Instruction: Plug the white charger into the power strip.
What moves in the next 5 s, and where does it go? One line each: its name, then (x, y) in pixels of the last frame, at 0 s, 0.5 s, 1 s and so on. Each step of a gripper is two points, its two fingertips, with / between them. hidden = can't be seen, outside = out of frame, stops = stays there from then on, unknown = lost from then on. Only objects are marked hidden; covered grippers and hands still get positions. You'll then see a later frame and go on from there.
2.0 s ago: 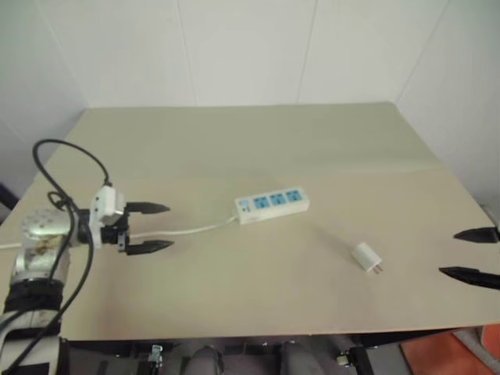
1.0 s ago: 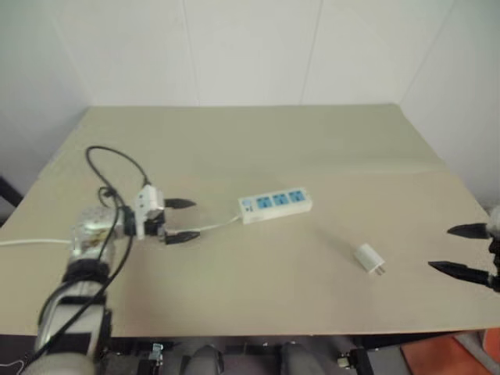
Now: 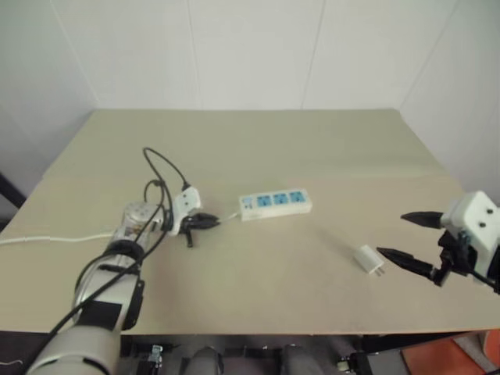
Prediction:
white power strip with blue sockets: (275, 205) (260, 228) (263, 239) (263, 239) (263, 239) (265, 238) (268, 243) (274, 241) stops
white charger: (370, 259) (366, 259) (373, 262) (373, 262) (373, 262) (374, 263) (374, 263) (378, 264) (378, 264) (379, 265) (372, 259)
left gripper: (220, 219)/(221, 223) (204, 255)/(205, 260) (199, 249)/(204, 267) (212, 225)/(219, 258) (232, 227)/(239, 258) (236, 228)/(244, 255) (238, 231)/(245, 258) (243, 228)/(249, 256) stops
right gripper: (400, 216)/(376, 248) (383, 221)/(361, 250) (370, 221)/(350, 248) (378, 227)/(355, 255) (380, 227)/(356, 255) (383, 227)/(359, 255) (391, 214)/(371, 245) (370, 234)/(348, 248) (372, 237)/(350, 252) (375, 247)/(354, 261) (369, 247)/(353, 258)

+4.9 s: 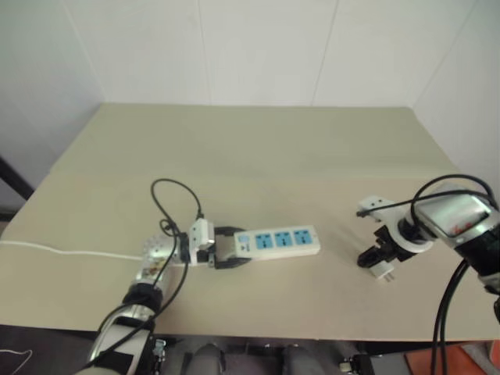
white power strip with blue sockets: (277, 243) (277, 243) (277, 244) (277, 250) (276, 253) (276, 253) stops
white charger: (379, 266) (346, 233) (314, 201) (276, 213) (265, 226) (263, 232) (263, 234) (264, 236) (264, 237) (261, 239) (259, 240)
left gripper: (246, 230)/(252, 259) (246, 230)/(252, 259) (247, 230)/(252, 259) (247, 234)/(250, 263) (247, 236)/(248, 265) (246, 237)/(248, 266) (246, 237)/(248, 266) (246, 237)/(248, 266) (247, 237)/(248, 267) (245, 237)/(246, 267) (242, 237)/(244, 267)
right gripper: (376, 254)/(359, 264) (339, 221)/(329, 231) (303, 188)/(298, 198) (268, 199)/(264, 212) (258, 211)/(255, 224) (256, 218)/(254, 230) (256, 220)/(254, 232) (257, 222)/(254, 235) (258, 225)/(255, 238) (255, 227)/(252, 239) (253, 228)/(250, 241)

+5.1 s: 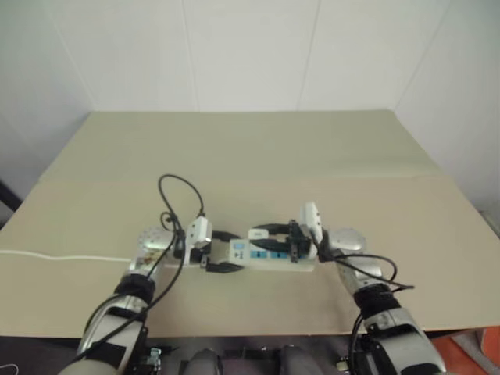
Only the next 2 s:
left gripper: (241, 237)/(244, 267) (241, 238)/(244, 267) (241, 238)/(244, 268) (247, 237)/(243, 271) (191, 227)/(187, 263)
right gripper: (252, 228)/(249, 241) (252, 228)/(249, 241) (253, 222)/(248, 252) (260, 224)/(255, 256) (342, 211)/(334, 246)

